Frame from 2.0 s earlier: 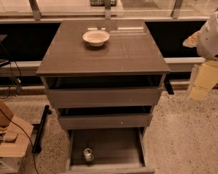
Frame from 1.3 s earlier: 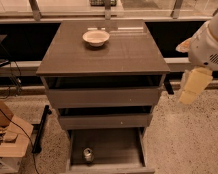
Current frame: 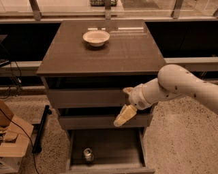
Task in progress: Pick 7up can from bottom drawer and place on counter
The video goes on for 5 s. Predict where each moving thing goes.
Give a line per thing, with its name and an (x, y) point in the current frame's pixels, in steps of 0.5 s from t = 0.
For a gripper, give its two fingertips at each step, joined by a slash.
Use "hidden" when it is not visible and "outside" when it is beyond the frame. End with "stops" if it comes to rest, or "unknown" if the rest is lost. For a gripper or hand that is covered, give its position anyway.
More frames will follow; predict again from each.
robot gripper: (115, 125)/(123, 90) (112, 130)/(119, 95) (108, 136)/(114, 101) (100, 149)/(108, 118) (94, 163)/(104, 134) (90, 163)/(101, 137) (87, 162)/(98, 140) (86, 163)/(100, 141) (87, 163)/(103, 144) (81, 163)/(97, 144) (78, 162)/(92, 144)

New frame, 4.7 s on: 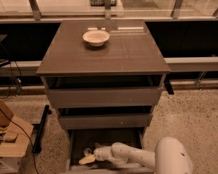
silver 7up can: (88, 155) (88, 155) (88, 153) (88, 153) (88, 153) (89, 153) (89, 144) (91, 134) (93, 132) (94, 122) (94, 112)
robot gripper: (80, 163)/(95, 144) (77, 162)/(91, 145) (77, 157)/(88, 145) (78, 156)/(88, 145) (79, 155)/(88, 145) (80, 154)/(87, 145) (81, 145)/(87, 135) (82, 137)/(87, 124) (82, 136)/(87, 120) (83, 127)/(87, 110) (83, 118)/(87, 100)

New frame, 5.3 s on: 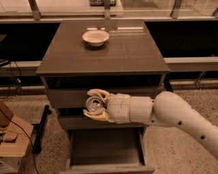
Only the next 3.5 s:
silver 7up can: (95, 106) (91, 73) (88, 40) (91, 28) (96, 25) (99, 34) (100, 42) (100, 45)
robot gripper: (84, 112)/(88, 93) (80, 81)/(82, 59) (75, 49)/(76, 25) (79, 35)/(80, 12) (85, 30)/(87, 11) (90, 38)/(91, 21) (92, 45)/(94, 30) (91, 48)/(93, 33)

